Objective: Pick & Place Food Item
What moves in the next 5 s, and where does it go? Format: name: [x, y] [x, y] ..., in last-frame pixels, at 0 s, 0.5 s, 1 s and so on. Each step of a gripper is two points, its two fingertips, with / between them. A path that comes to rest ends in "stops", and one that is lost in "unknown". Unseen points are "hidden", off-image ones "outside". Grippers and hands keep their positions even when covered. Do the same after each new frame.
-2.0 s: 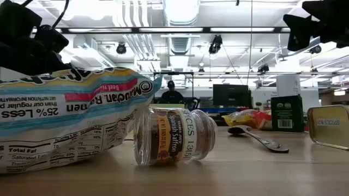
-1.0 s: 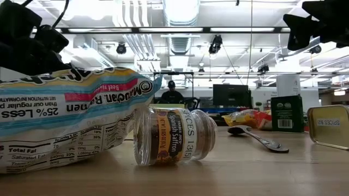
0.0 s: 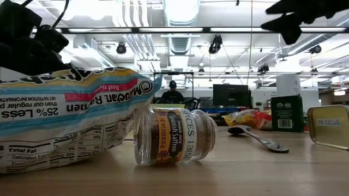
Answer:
robot's right gripper: [265, 15]/[261, 28] [259, 34]/[261, 44] [265, 56]/[266, 60] [263, 39]/[267, 48] [268, 46]/[272, 57] [289, 70]/[300, 79] [290, 78]/[303, 86] [293, 92]/[308, 97] [284, 89]/[304, 95] [268, 89]/[283, 92] [261, 101]/[271, 100]

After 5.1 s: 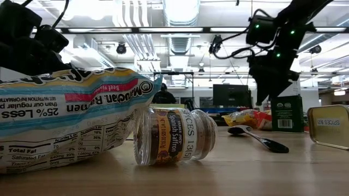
orange ramen packet: [277, 121] [277, 121] [277, 121] [277, 121] [277, 121] [273, 118] [262, 108] [235, 96] [208, 83] [189, 75] [176, 75]
robot's right gripper: [259, 103]/[270, 101] [258, 115]/[268, 113] [259, 125]/[268, 121] [259, 125]/[266, 122] [262, 123]/[263, 123] [261, 122]/[261, 122] [247, 98]/[247, 98] [225, 74]/[225, 74] [204, 57]/[204, 57] [184, 44]/[184, 45] [169, 51]/[169, 51]

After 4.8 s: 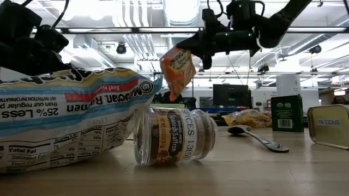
orange ramen packet: [178, 71] [174, 82] [170, 93] [167, 102] [167, 100] hidden hidden hidden hidden hidden hidden
robot's right gripper: [176, 45]/[176, 45] [161, 65]/[161, 65] [162, 79]/[162, 80] [162, 79]/[162, 81] [161, 76]/[163, 81] [161, 75]/[164, 80] [161, 73]/[163, 78] [183, 71]/[186, 75] [219, 77]/[223, 78] [220, 90]/[225, 89] [224, 97]/[227, 95]

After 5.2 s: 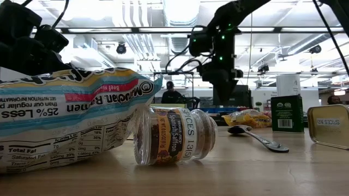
yellow ramen packet: [246, 119] [246, 119] [246, 119] [246, 119] [246, 119] [247, 119] [247, 119] [247, 119] [241, 113] [218, 93] [194, 74]
robot's right gripper: [223, 103]/[227, 101] [222, 105]/[227, 102] [225, 116]/[229, 110] [225, 117]/[229, 112] [227, 120]/[231, 114] [230, 124]/[234, 118] [231, 122]/[233, 119] [231, 121]/[231, 120] [228, 110]/[228, 109] [223, 83]/[223, 83] [195, 54]/[195, 55]

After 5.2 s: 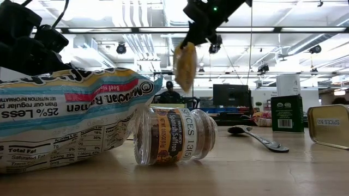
yellow ramen packet: [185, 66] [171, 64] [172, 88] [167, 98] [167, 98] [167, 99] [168, 103] [172, 107] stops
robot's right gripper: [181, 48]/[181, 48] [174, 45]/[174, 45] [173, 68]/[173, 68] [166, 80]/[167, 80] [165, 82]/[168, 83] [161, 77]/[169, 80] [155, 71]/[162, 73] [157, 72]/[163, 74] [188, 66]/[194, 69] [231, 75]/[240, 73] [255, 94]/[264, 90]

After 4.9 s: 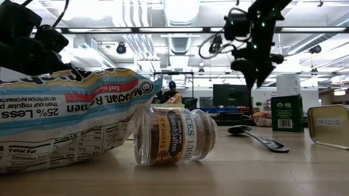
red ramen packet: [270, 119] [270, 119] [270, 119] [270, 119] [270, 119] [270, 119] [269, 119] [269, 118] [269, 118] [264, 117] [260, 116]
robot's right gripper: [250, 90]/[259, 87] [267, 102]/[277, 98] [273, 109]/[285, 104] [273, 113]/[285, 111] [272, 118]/[286, 116] [275, 125]/[288, 122] [270, 124]/[283, 121] [274, 122]/[278, 121] [276, 122]/[277, 122] [273, 123]/[274, 122] [259, 112]/[260, 112]

